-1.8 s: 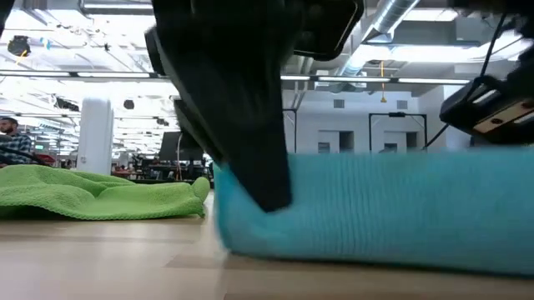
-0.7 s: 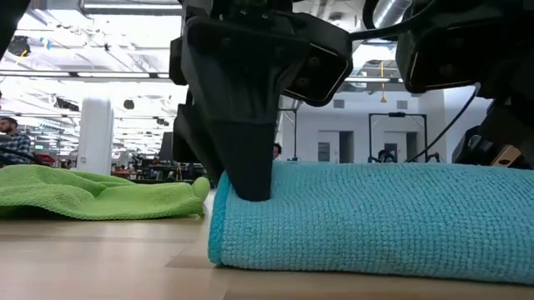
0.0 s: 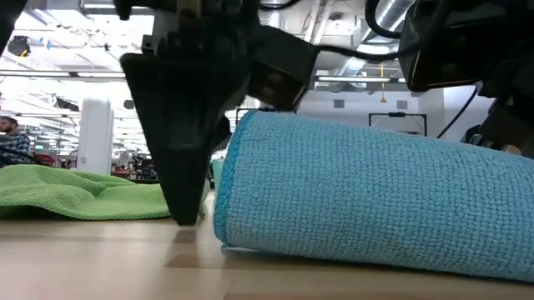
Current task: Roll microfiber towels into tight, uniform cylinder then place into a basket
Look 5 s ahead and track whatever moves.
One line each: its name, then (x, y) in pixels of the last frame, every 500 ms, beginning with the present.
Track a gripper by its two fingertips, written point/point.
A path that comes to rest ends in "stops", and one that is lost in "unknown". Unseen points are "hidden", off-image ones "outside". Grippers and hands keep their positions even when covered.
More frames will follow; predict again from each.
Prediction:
blue microfiber towel: (380, 198) (380, 198) (380, 201) (380, 213) (379, 228) (374, 230) (371, 231) (371, 231) (371, 229) (372, 224) (374, 220)
robot's left gripper: (181, 226)/(175, 222) (292, 22)/outside (410, 61)/(416, 54) (359, 180)/(360, 179) (281, 227)/(283, 227) (242, 284)/(243, 284) (251, 280)/(252, 281) (250, 283)/(252, 283) (253, 283)/(254, 283) (257, 283)/(259, 283) (260, 282)/(262, 282)
robot's right gripper: outside outside outside outside outside outside outside outside outside outside outside/(491, 147)

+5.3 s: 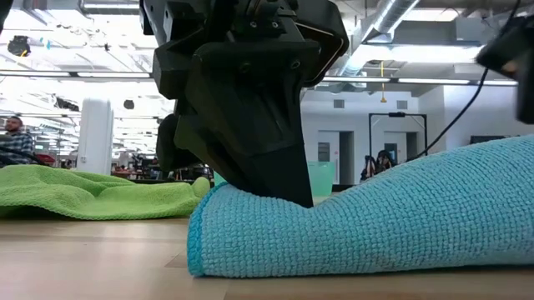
blue microfiber towel: (374, 220) (374, 220) (374, 220) (374, 220) (374, 220) (374, 221) (374, 222) (377, 226) stops
robot's left gripper: (264, 279)/(266, 279) (268, 279)/(270, 279) (270, 279)/(272, 279) (270, 279)/(272, 279) (272, 277)/(274, 277) (272, 277)/(274, 277) (272, 277)/(274, 277) (272, 277)/(274, 277) (286, 274)/(288, 274) (287, 271)/(308, 272) (278, 103)/(288, 70)
robot's right gripper: outside/(531, 127) outside outside/(476, 77) (522, 58)/(438, 126) (488, 73)/(415, 134) (496, 129)/(429, 177) outside/(460, 220) outside outside outside outside

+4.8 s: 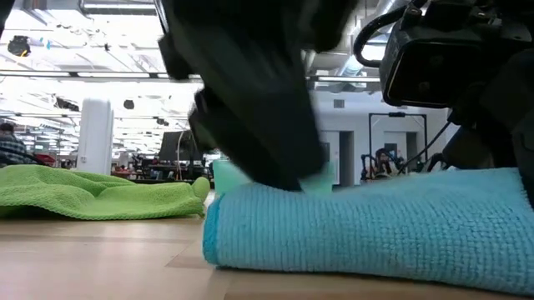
blue microfiber towel: (380, 228) (377, 226) (374, 223) (374, 223) (373, 223) (373, 223) (374, 223) (378, 209) (378, 143) (321, 109) (293, 111)
robot's left gripper: (293, 207)/(310, 186) (256, 75)/(262, 39) (288, 162)/(302, 139) (206, 111)/(196, 88) (281, 103)/(285, 60) (274, 214)/(288, 165) (285, 263)/(300, 224) (306, 222)/(309, 217) (301, 125)/(302, 121) (277, 107)/(278, 106) (270, 108)/(271, 107)
robot's right gripper: outside outside outside outside outside outside outside outside (464, 156)/(456, 162) (344, 108)/(343, 111) (313, 105)/(313, 106)

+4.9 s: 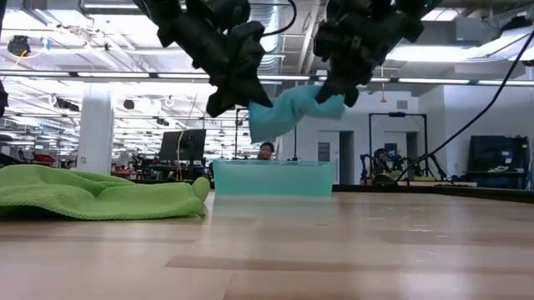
blue microfiber towel: (296, 110) (280, 115) (277, 165) (278, 181) (286, 182) (292, 183) stops
robot's left gripper: (270, 112)/(270, 111) (257, 108)/(258, 107) (250, 161)/(250, 161) (245, 174)/(246, 174) (244, 176)/(248, 174) (252, 170)/(257, 166) (253, 168)/(257, 165) (256, 167)/(260, 164) (245, 136)/(248, 133) (226, 124)/(227, 119) (211, 153)/(214, 146)
robot's right gripper: (317, 107)/(316, 109) (299, 125)/(299, 126) (297, 164)/(297, 164) (303, 182)/(303, 183) (313, 187)/(312, 187) (315, 186)/(315, 187) (317, 186)/(315, 189) (322, 166)/(318, 170) (337, 114)/(332, 124) (372, 91)/(357, 106) (430, 50)/(396, 74)

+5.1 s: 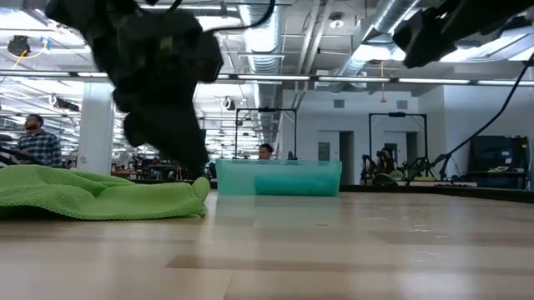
green microfiber towel: (92, 195) (107, 197) (124, 199) (142, 200) (143, 198) (143, 198) (143, 198) (143, 198) (147, 198) (154, 198) (155, 196)
robot's left gripper: (201, 172)/(206, 165) (182, 202)/(193, 196) (251, 215)/(263, 209) (271, 199)/(280, 195) (249, 161)/(258, 156) (256, 62)/(266, 57) (252, 71)/(261, 68) (252, 72)/(261, 68) (250, 73)/(258, 70) (251, 120)/(257, 119) (246, 164)/(252, 169)
robot's right gripper: (446, 42)/(406, 69) (464, 36)/(419, 67) (448, 41)/(414, 73) (440, 86)/(409, 107) (404, 51)/(376, 78) (343, 98)/(319, 111) (277, 205)/(264, 189) (273, 228)/(267, 214) (275, 216)/(275, 216) (287, 188)/(287, 187) (282, 180)/(282, 180)

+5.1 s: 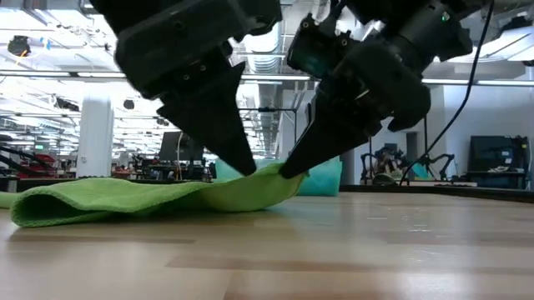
green microfiber towel: (155, 196) (157, 193) (190, 178) (210, 166) (229, 154) (247, 149) (265, 144) (284, 139) (307, 135) (330, 132) (344, 129)
robot's left gripper: (246, 168)/(251, 174) (244, 170)/(249, 177) (212, 175)/(217, 184) (190, 176)/(193, 184) (91, 176)/(93, 187) (73, 159)/(72, 171) (124, 166)/(120, 176) (152, 177)/(152, 185) (181, 177)/(188, 184) (203, 182)/(210, 189) (223, 195)/(225, 198)
robot's right gripper: (282, 178)/(282, 178) (286, 165)/(286, 165) (305, 134)/(305, 134) (315, 119)/(315, 119) (331, 82)/(331, 82) (350, 23)/(350, 24) (364, 32)/(363, 32) (365, 24)/(365, 25) outside outside outside

